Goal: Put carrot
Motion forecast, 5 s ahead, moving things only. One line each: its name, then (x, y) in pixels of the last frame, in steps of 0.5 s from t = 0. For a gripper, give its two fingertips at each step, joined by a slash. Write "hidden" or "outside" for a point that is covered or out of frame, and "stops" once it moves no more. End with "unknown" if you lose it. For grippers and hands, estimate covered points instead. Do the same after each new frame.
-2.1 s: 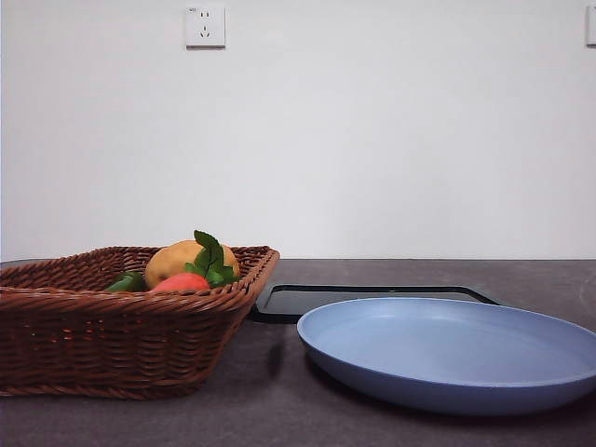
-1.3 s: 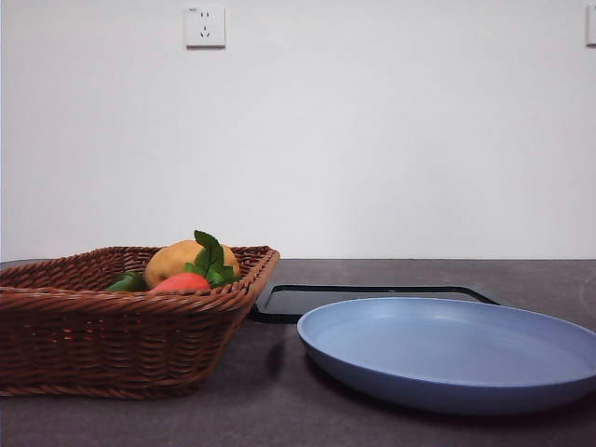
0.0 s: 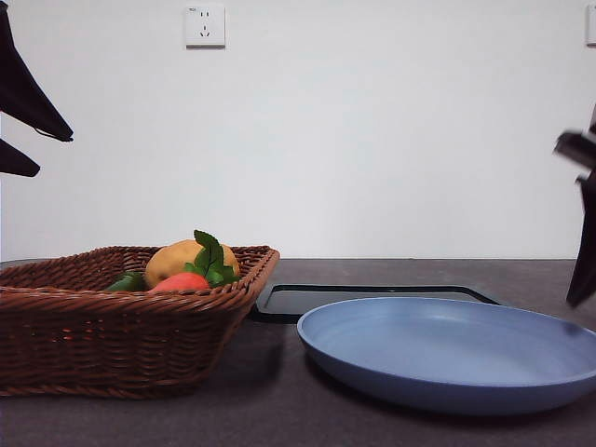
orange carrot with green leaves: (170, 294) (170, 294) (170, 294) (170, 294) (162, 276) (182, 199) (343, 65) (392, 218) (414, 252) (389, 276) (388, 279)
blue plate: (453, 352) (450, 349) (467, 279) (470, 249) (470, 244) (460, 243) (418, 243) (414, 252) (403, 275) (383, 291) (381, 293)
left gripper: (72, 139)/(38, 171) (77, 139)/(44, 171) (141, 183)/(106, 197) (173, 286)/(142, 286) (174, 291)/(148, 284) (206, 205)/(177, 197) (368, 56)/(328, 57) (395, 180)/(350, 186) outside outside outside
right gripper: (570, 305)/(594, 321) (564, 338)/(580, 356) (589, 262)/(593, 280) (594, 232)/(594, 249) (594, 228)/(594, 246) (587, 230)/(590, 247) (549, 236)/(564, 255) (546, 244)/(561, 262) (518, 265)/(531, 277) (468, 283)/(478, 283) (483, 226)/(508, 237)

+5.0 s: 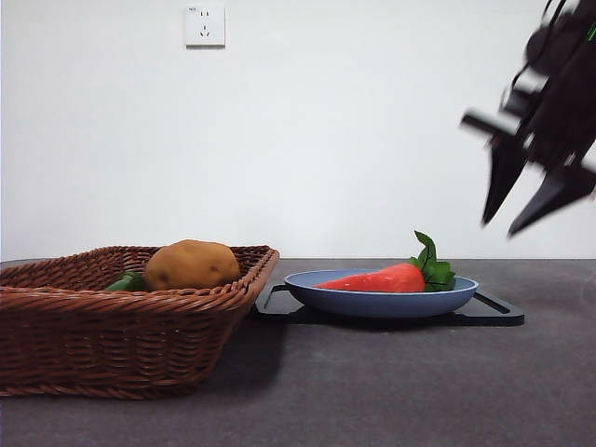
right gripper: (484, 223)/(509, 235) (521, 11)/(550, 22) outside outside outside outside outside outside outside outside outside

